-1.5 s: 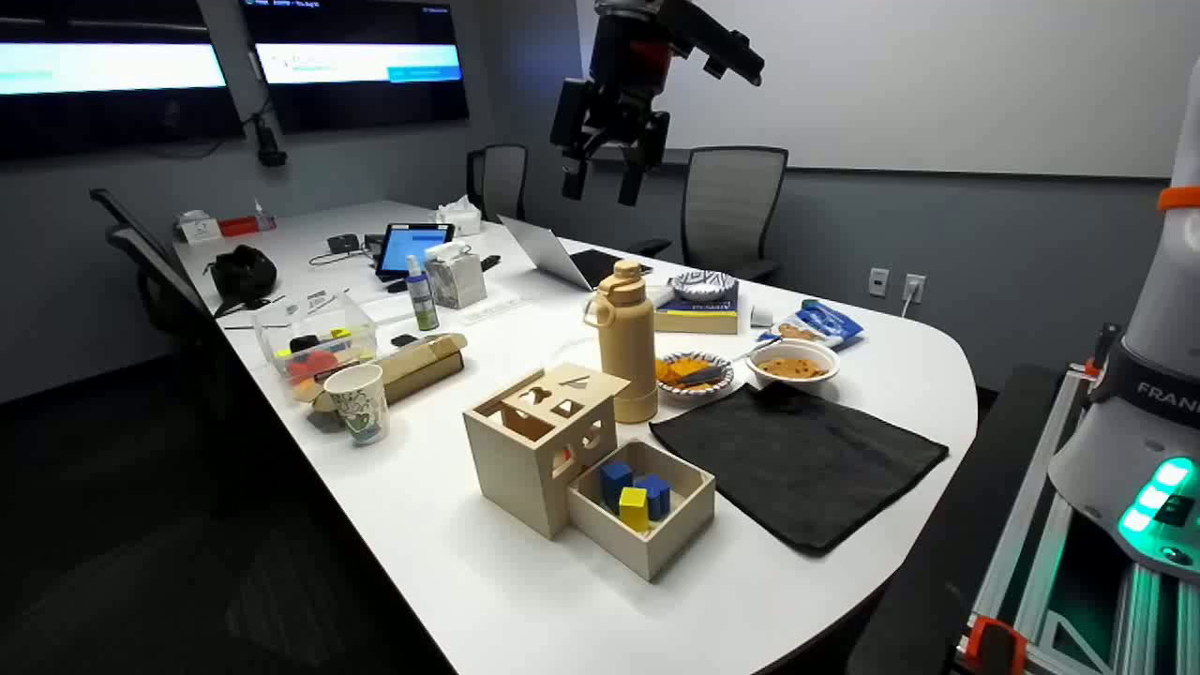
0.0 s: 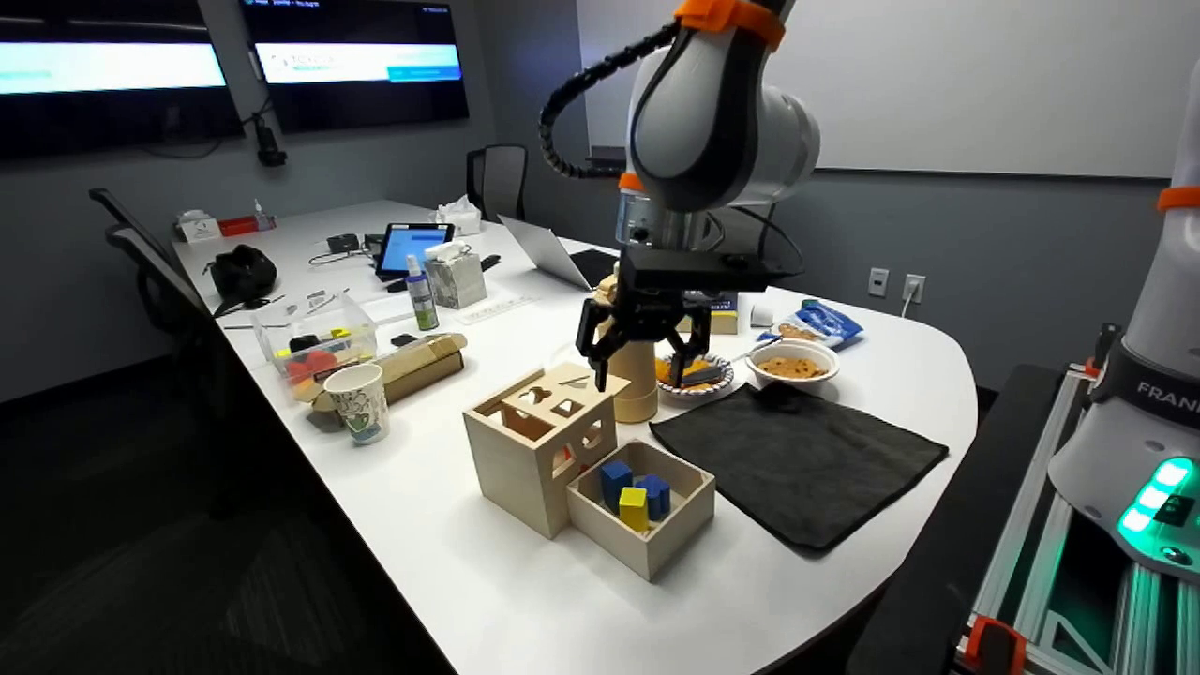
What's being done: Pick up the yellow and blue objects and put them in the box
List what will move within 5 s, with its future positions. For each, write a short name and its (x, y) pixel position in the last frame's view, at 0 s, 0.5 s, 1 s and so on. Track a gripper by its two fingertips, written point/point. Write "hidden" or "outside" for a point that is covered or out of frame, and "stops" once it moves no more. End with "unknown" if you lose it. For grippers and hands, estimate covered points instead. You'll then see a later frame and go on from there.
yellow block: (634, 514) (634, 514) (634, 514) (634, 514) (634, 514) (631, 512) (635, 500) (632, 443) (600, 368) (558, 349) (551, 350)
gripper: (671, 386)/(603, 390) (660, 448)/(586, 444) (662, 474)/(590, 463) (665, 497)/(593, 484) (655, 510)/(597, 498) (641, 515)/(614, 510) (646, 507)/(619, 502) (653, 435)/(626, 438) (607, 343)/(585, 353) (557, 324)/(537, 336) (557, 336)/(539, 347)

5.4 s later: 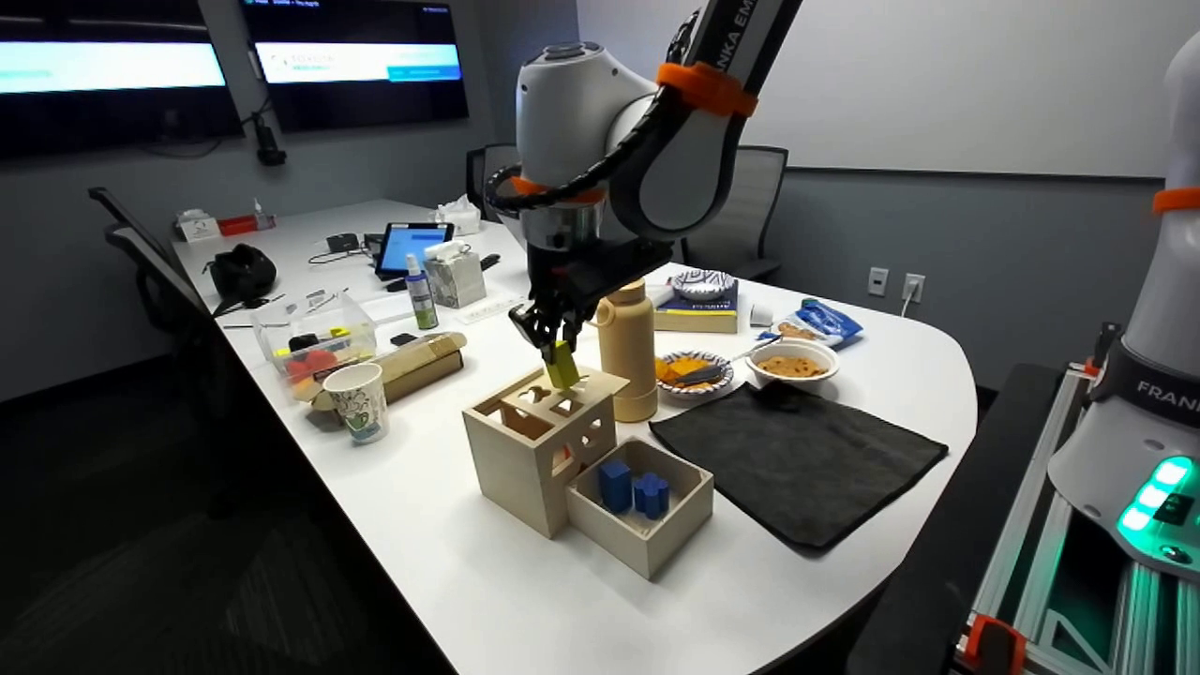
yellow block: (559, 364) (551, 384) (553, 384) (558, 387) (562, 389) stops
gripper: (567, 350)/(549, 361) (558, 368)/(538, 379) (563, 371)/(543, 381) (570, 376)/(550, 385) (575, 380)/(555, 389) stops

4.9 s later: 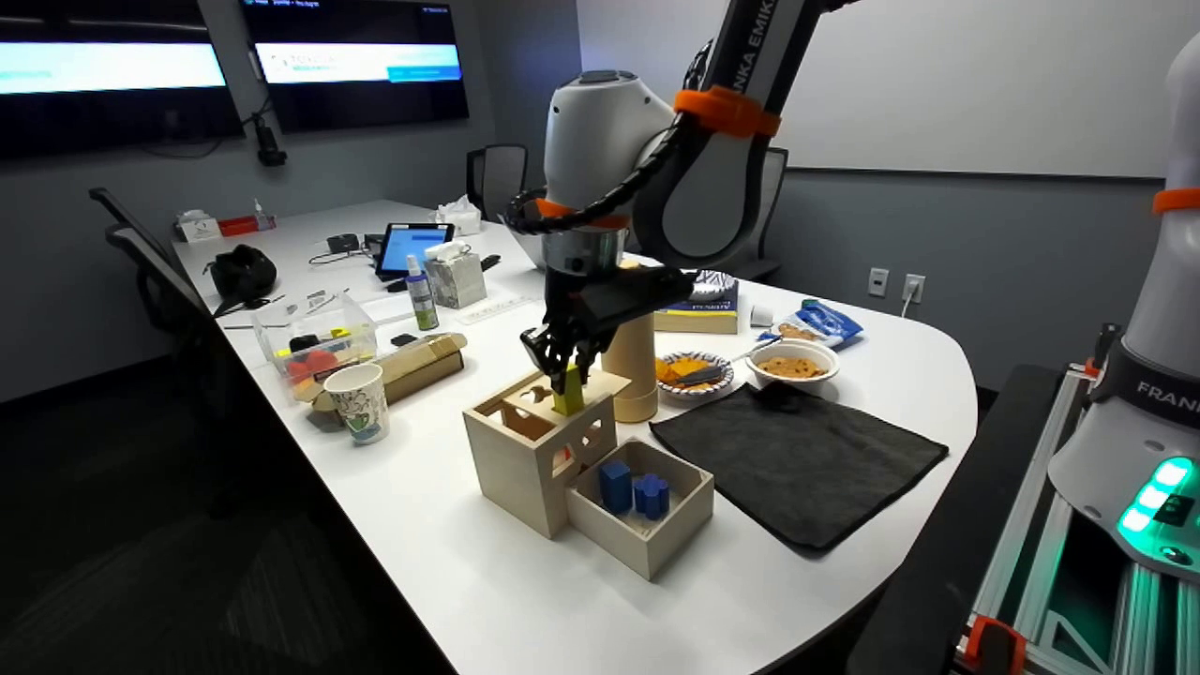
gripper: (578, 381)/(557, 391) (578, 386)/(558, 396) (581, 383)/(538, 404) (593, 371)/(535, 394) (637, 390)/(576, 411) (653, 427)/(593, 445) (653, 452)/(593, 470) (643, 461)/(584, 479) (646, 463)/(588, 483) (644, 467)/(589, 488) (628, 477)/(605, 486)

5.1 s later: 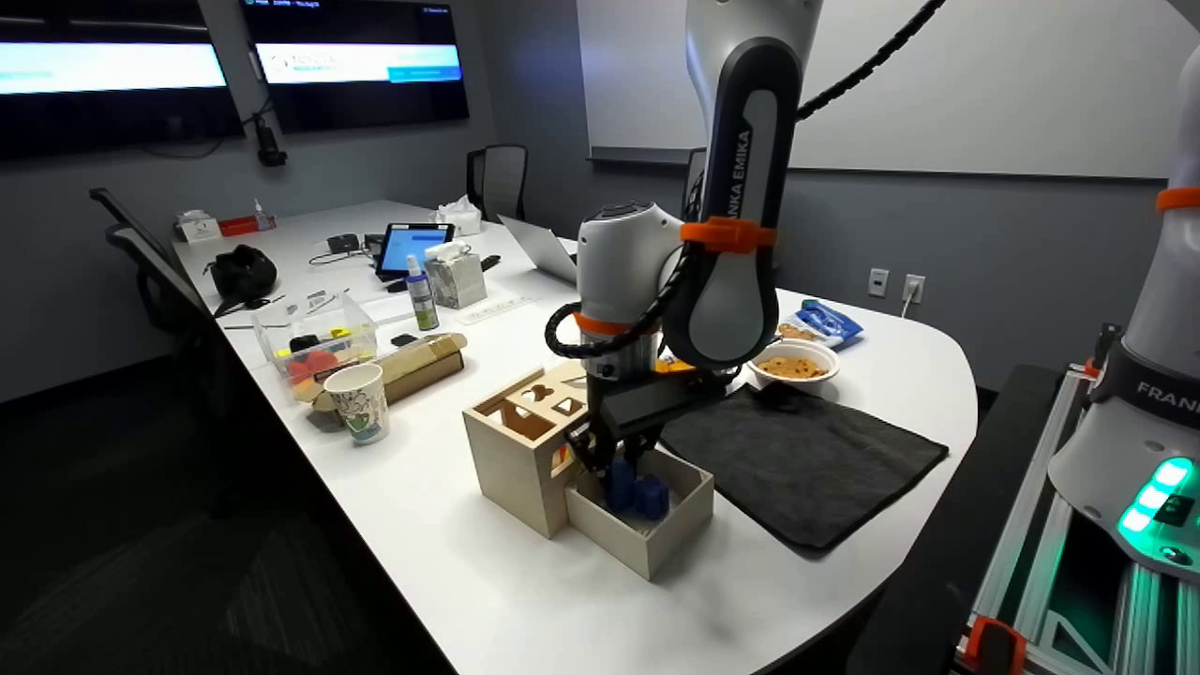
blue prism block: (619, 486) (606, 475) (594, 429) (582, 384) (573, 372) (567, 371) (565, 380) stops
gripper: (627, 477)/(607, 486) (617, 471)/(596, 480) (606, 425)/(585, 435) (590, 374)/(569, 384) (581, 356)/(560, 365) (575, 363)/(555, 372) (573, 373)/(553, 382) stops

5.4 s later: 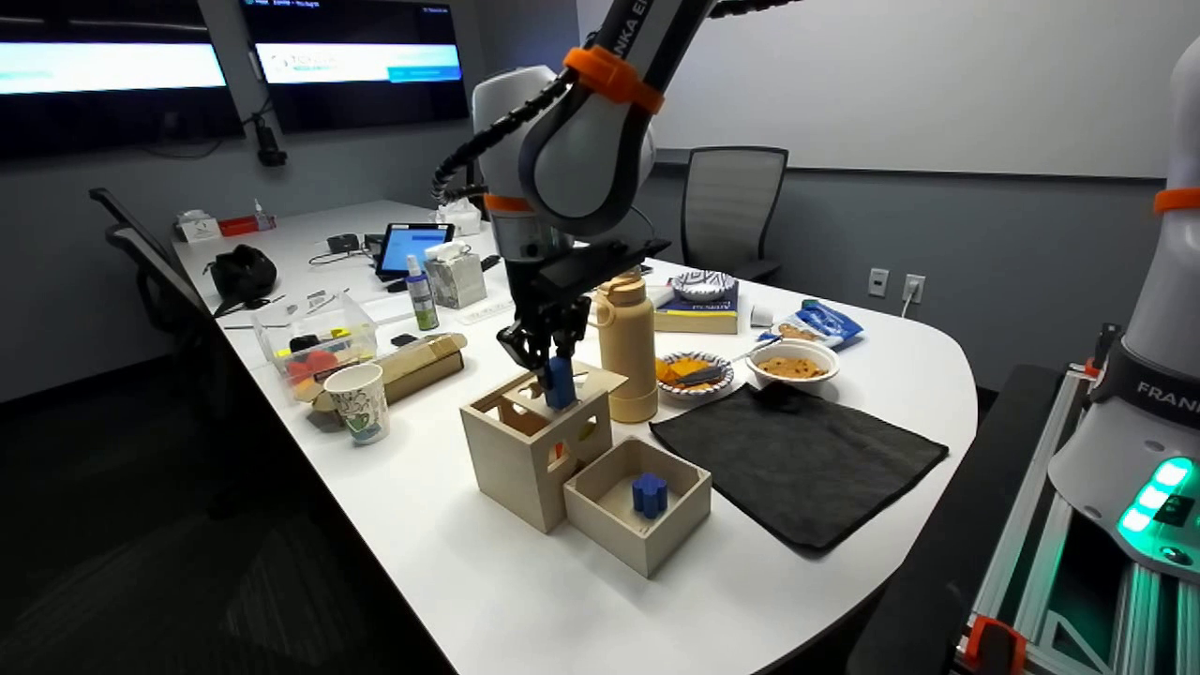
gripper: (564, 374)/(547, 386) (572, 391)/(555, 403) (583, 394)/(552, 414) (577, 379)/(525, 406) (598, 365)/(538, 387) (641, 390)/(583, 415) (658, 436)/(603, 459) (676, 463)/(620, 487) (674, 478)/(618, 501) (664, 487)/(613, 508) (650, 498)/(626, 509)

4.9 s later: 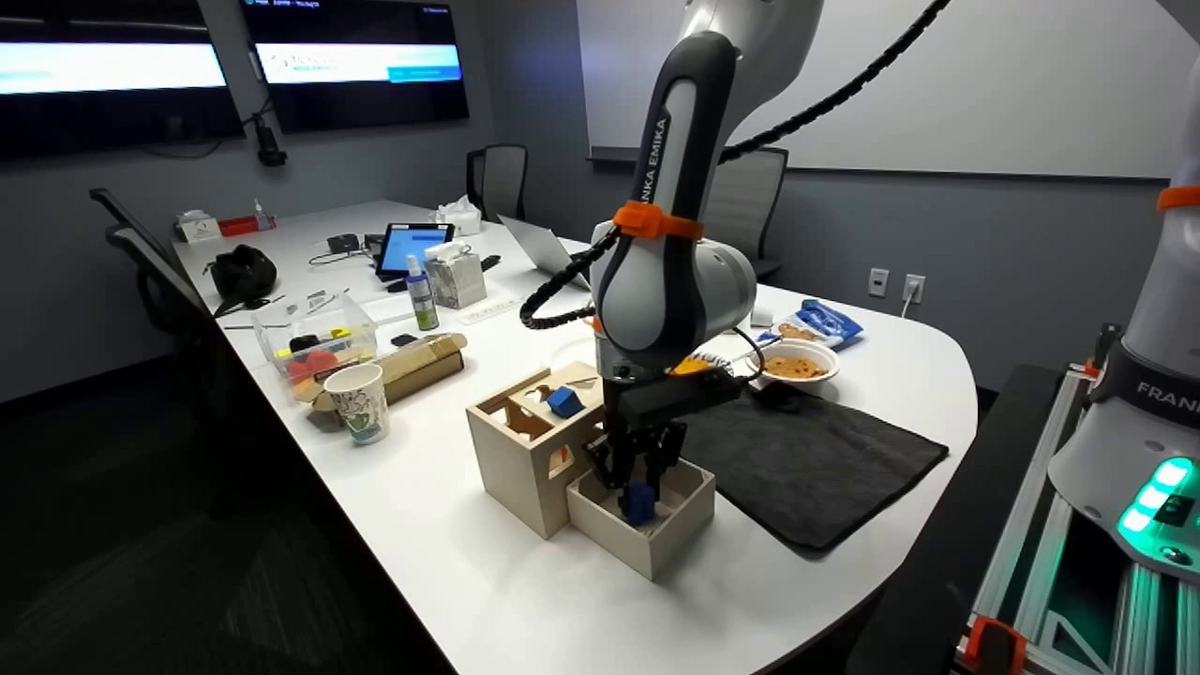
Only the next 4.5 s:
blue flower-shaped block: (637, 502) (629, 494) (626, 450) (609, 413) (579, 391) (550, 370) (541, 371) (537, 378) (540, 383) (543, 386)
gripper: (651, 499)/(626, 509) (644, 495)/(619, 505) (639, 453)/(613, 464) (620, 378)/(595, 391) (575, 345)/(552, 356) (559, 358)/(536, 369) (550, 372)/(528, 384) (548, 374)/(526, 386) (553, 378)/(530, 390) (556, 383)/(533, 396)

